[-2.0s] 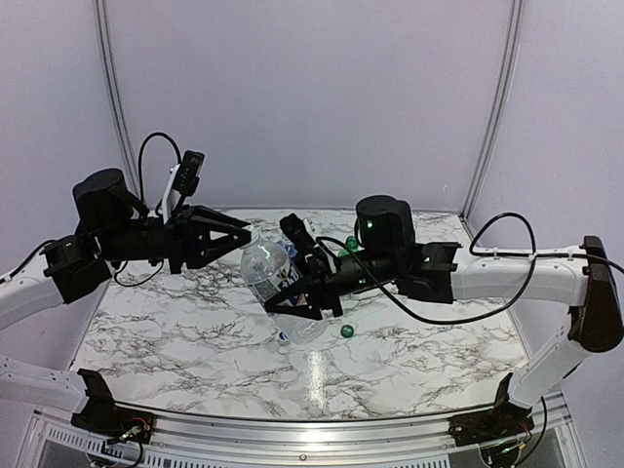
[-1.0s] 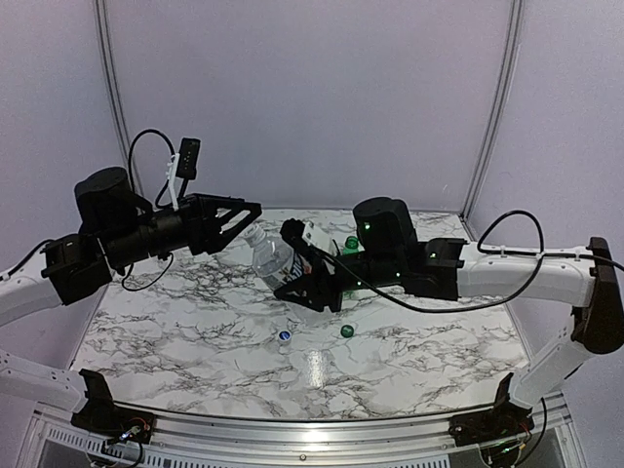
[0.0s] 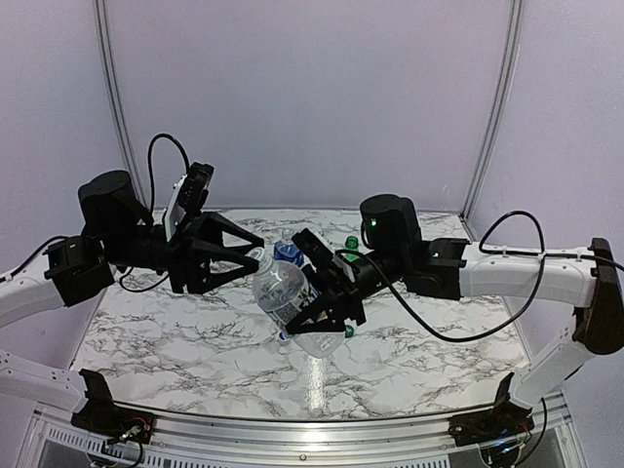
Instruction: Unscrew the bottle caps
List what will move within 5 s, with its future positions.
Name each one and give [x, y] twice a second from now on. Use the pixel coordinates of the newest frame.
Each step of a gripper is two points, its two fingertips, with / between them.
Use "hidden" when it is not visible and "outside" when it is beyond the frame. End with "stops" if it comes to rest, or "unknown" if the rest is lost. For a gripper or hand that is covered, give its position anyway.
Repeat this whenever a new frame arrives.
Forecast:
clear plastic bottle with white and dark label: [297, 306] [296, 304] [295, 270] [298, 268] [303, 297] [305, 310] [305, 310] [304, 303] [301, 280] [301, 272] [306, 284]
white bottle cap: [258, 258] [257, 256] [262, 225] [267, 225] [267, 250] [268, 264] [268, 264] [268, 257] [267, 235] [266, 227] [271, 238]
robot's left gripper: [262, 244]/[256, 264] [264, 249]/[262, 260] [262, 220]/[269, 221] [259, 219]/[275, 222] [262, 231]/[267, 258] [276, 244]/[273, 267] [276, 249]/[274, 266] [276, 248]/[274, 261] [270, 223]/[275, 228] [263, 216]/[270, 215] [244, 204]/[259, 211]
robot's right gripper: [288, 328]/[277, 308] [285, 325]/[276, 306] [283, 281]/[290, 263] [285, 283]/[292, 264] [292, 316]/[286, 297] [296, 330]/[286, 313] [296, 329]/[285, 311] [295, 327]/[285, 309] [288, 298]/[288, 279] [287, 284]/[293, 266] [293, 301]/[291, 283]

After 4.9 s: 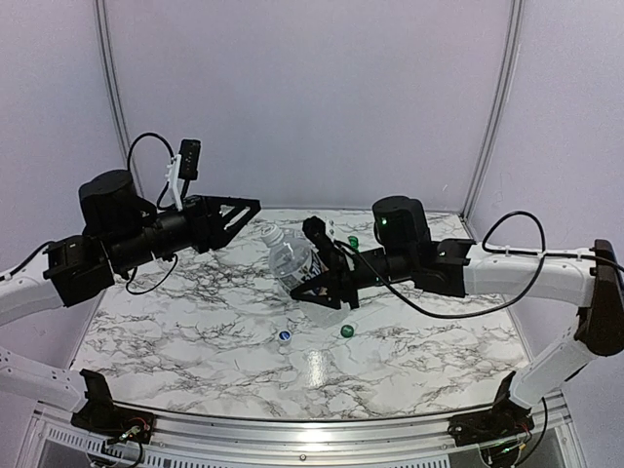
clear plastic bottle with white and dark label: [305, 279] [307, 297] [307, 305] [307, 304] [305, 296] [304, 287] [305, 292] [308, 303] [307, 301] [302, 272] [305, 276]
white bottle cap: [271, 234] [272, 251] [273, 257] [274, 256] [273, 248] [270, 240] [271, 246] [273, 257] [272, 255] [268, 228] [272, 231]
robot's left gripper: [244, 205]/[259, 206] [267, 229]/[266, 256] [283, 250]/[278, 272] [282, 249]/[280, 260] [269, 222]/[274, 224] [259, 219]/[276, 220] [266, 225]/[270, 250] [282, 251]/[278, 272] [280, 251]/[279, 261] [266, 219]/[273, 219] [258, 213]/[274, 219]
robot's right gripper: [292, 295]/[294, 278] [298, 320]/[288, 304] [300, 325]/[288, 310] [300, 325]/[288, 310] [286, 289]/[287, 273] [289, 284]/[293, 269] [298, 317]/[290, 302] [302, 330]/[290, 317] [299, 326]/[289, 311] [289, 284]/[294, 268] [292, 291]/[294, 275]

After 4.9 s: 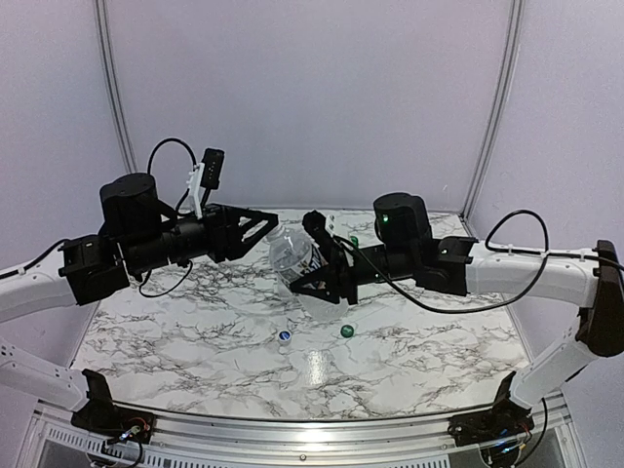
clear plastic bottle with white and dark label: [305, 272] [307, 302] [309, 315] [308, 306] [302, 282] [300, 288] [304, 313] [306, 320] [304, 304] [301, 275] [302, 289]
white bottle cap: [272, 227] [272, 257] [273, 270] [272, 260] [267, 237] [263, 245] [265, 270] [268, 276] [269, 260] [269, 232] [269, 246]
robot's left gripper: [260, 216]/[276, 220] [266, 226]/[262, 259] [280, 251]/[271, 279] [279, 260]/[275, 271] [266, 222]/[272, 223] [254, 215]/[274, 220] [269, 237]/[261, 273] [274, 255]/[263, 285] [276, 260]/[273, 271] [269, 220]/[276, 219] [260, 213]/[279, 227]
robot's right gripper: [292, 287]/[295, 272] [299, 326]/[290, 312] [303, 337]/[290, 324] [301, 335]/[288, 321] [287, 285]/[292, 269] [288, 294]/[292, 278] [296, 342]/[287, 327] [301, 341]/[288, 328] [297, 330]/[286, 316] [290, 277]/[298, 262] [285, 301]/[286, 285]

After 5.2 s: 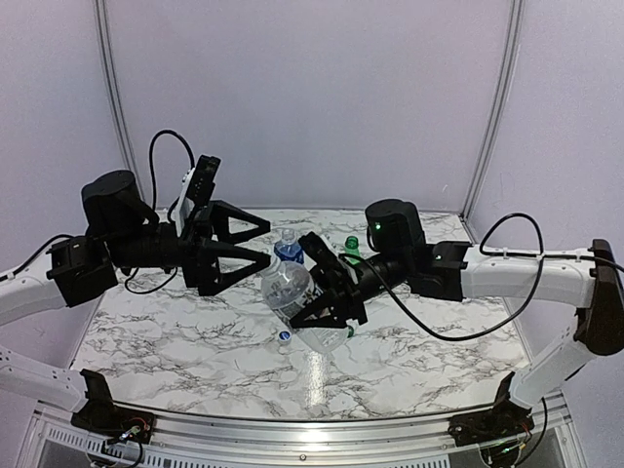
clear plastic bottle with white and dark label: [303, 303] [306, 315] [305, 304] [303, 280] [314, 261] [324, 253] [324, 255] [319, 273] [312, 304] [304, 310] [299, 310]
white bottle cap: [268, 260] [270, 272] [269, 260] [257, 233] [236, 247] [226, 300] [227, 329] stops
robot's left gripper: [268, 226]/[268, 259] [283, 260]/[274, 288] [280, 264]/[276, 277] [261, 221]/[268, 222] [248, 216]/[256, 214] [216, 316]/[225, 316] [222, 327]/[231, 328] [216, 315]/[247, 316] [227, 248]/[240, 261] [262, 254]/[267, 278] [269, 264]/[271, 277]
robot's right gripper: [292, 322]/[285, 306] [301, 340]/[288, 326] [300, 336]/[288, 322] [285, 282]/[291, 267] [297, 277]/[307, 262] [310, 259]/[320, 243] [310, 265]/[319, 249] [310, 275]/[318, 260] [301, 321]/[301, 304] [289, 325]/[286, 309] [286, 327]/[283, 311]

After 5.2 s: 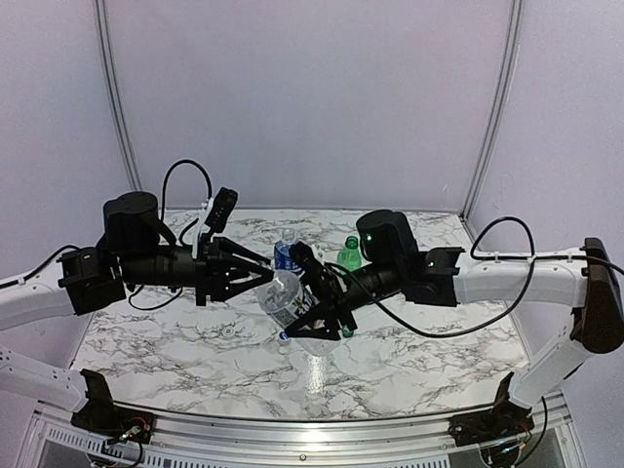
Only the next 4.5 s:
clear plastic bottle with white and dark label: [297, 310] [265, 293] [232, 276] [225, 272] stops
robot's left gripper: [269, 266]/[271, 274] [217, 234]/[226, 239] [216, 236]/[226, 238] [214, 240]/[228, 242] [189, 230]/[226, 235] [140, 218]/[176, 216] [118, 218]/[154, 217] stops
robot's right gripper: [287, 332]/[283, 303] [312, 284]/[324, 248] [323, 288]/[341, 255] [325, 286]/[344, 253] [339, 272]/[366, 247] [398, 227]/[433, 218] [412, 227]/[448, 216] [419, 228]/[455, 216] stops

